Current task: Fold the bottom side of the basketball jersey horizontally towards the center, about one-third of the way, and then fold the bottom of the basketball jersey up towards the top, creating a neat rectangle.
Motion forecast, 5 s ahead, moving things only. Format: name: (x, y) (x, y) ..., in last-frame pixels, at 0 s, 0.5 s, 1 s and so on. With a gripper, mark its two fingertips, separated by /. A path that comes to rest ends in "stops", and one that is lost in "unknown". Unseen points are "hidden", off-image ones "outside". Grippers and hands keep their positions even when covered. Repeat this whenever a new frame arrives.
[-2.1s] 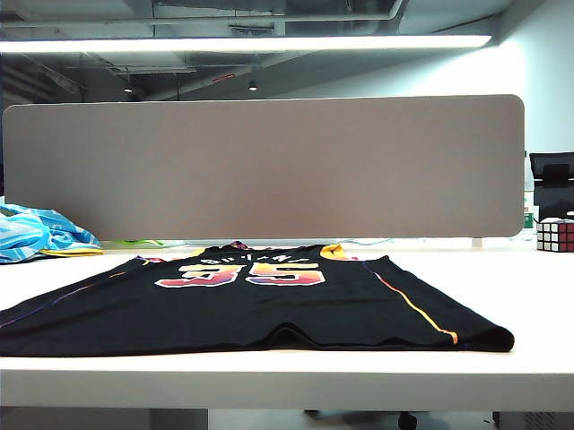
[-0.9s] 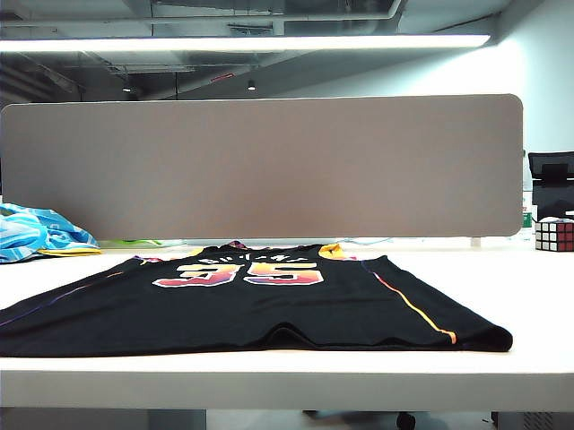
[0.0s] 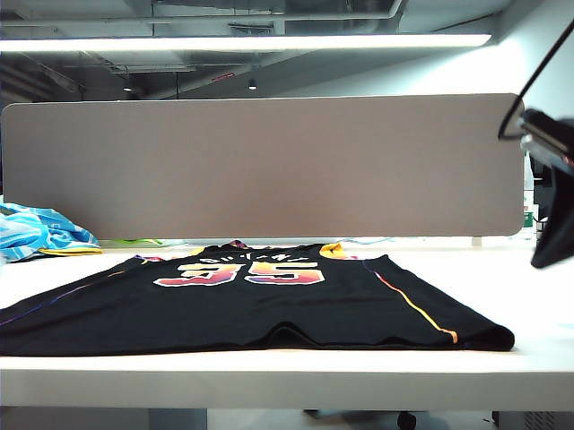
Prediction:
black basketball jersey: (255, 303) (255, 303) (255, 303) (255, 303) (255, 303) (255, 303) (254, 303) (253, 304) (255, 291) (261, 263) (267, 270)
robot's left gripper: outside outside outside outside outside outside/(4, 321) outside/(3, 321) outside outside outside (27, 178)/(32, 175)
robot's right gripper: (533, 265)/(535, 266) (545, 283)/(569, 295) (546, 284)/(569, 296) (529, 325)/(562, 343) (493, 323)/(526, 342) (485, 323)/(518, 342) (437, 314)/(481, 343) (468, 339)/(472, 342) (498, 268)/(501, 270) outside (481, 181)/(484, 182)

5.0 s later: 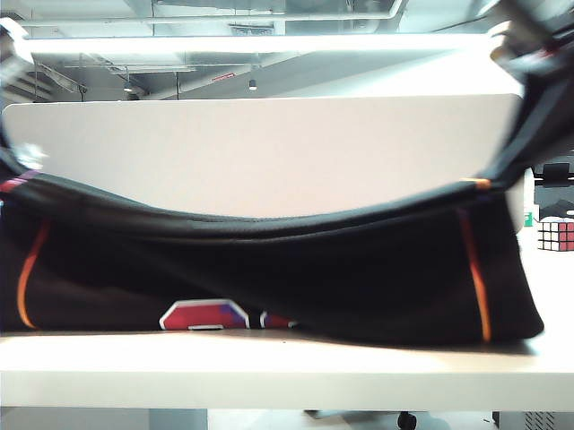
black basketball jersey: (267, 271) (267, 267) (262, 271) (258, 288) (258, 288) (258, 288) (258, 288) (258, 288) (258, 288) (258, 288) (262, 274)
robot's left gripper: (18, 175)/(24, 172) (72, 223)/(76, 220) (91, 220)/(94, 217) (55, 246)/(95, 224) outside/(48, 270) outside/(33, 300) (10, 331)/(58, 298) (22, 329)/(69, 296) (24, 328)/(71, 296) (36, 332)/(80, 298) (17, 325)/(24, 321)
robot's right gripper: (489, 180)/(492, 182) (462, 193)/(464, 193) (460, 217)/(463, 218) (479, 200)/(536, 213) (491, 207)/(554, 236) (493, 245)/(554, 279) (479, 280)/(533, 314) (457, 275)/(507, 311) (439, 284)/(482, 316) (434, 294)/(464, 317) (460, 295)/(464, 297)

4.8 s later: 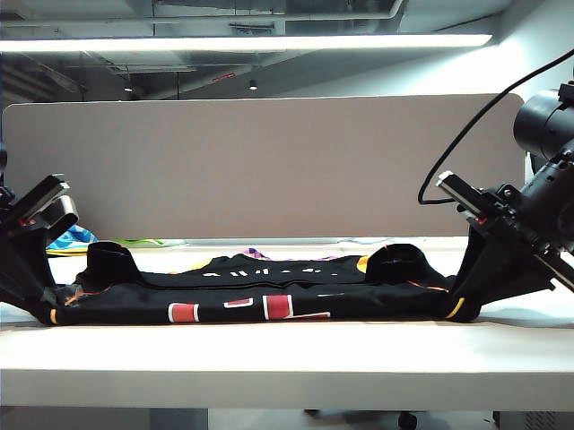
black basketball jersey: (258, 288) (265, 258) (270, 235) (273, 243) (276, 249) (275, 266) (274, 271) stops
robot's left gripper: (55, 327)/(61, 322) outside (55, 160)/(60, 157) (122, 195)/(126, 192) (138, 211)/(142, 210) (124, 194)/(157, 182) (132, 176)/(136, 172) (72, 108)/(76, 105) (30, 125)/(35, 123) (3, 137)/(8, 134) outside
robot's right gripper: (446, 312)/(450, 314) (478, 218)/(481, 220) (465, 170)/(468, 172) (416, 183)/(418, 185) (410, 208)/(412, 209) (432, 169)/(465, 192) (461, 126)/(461, 127) (513, 79)/(514, 80) outside outside outside

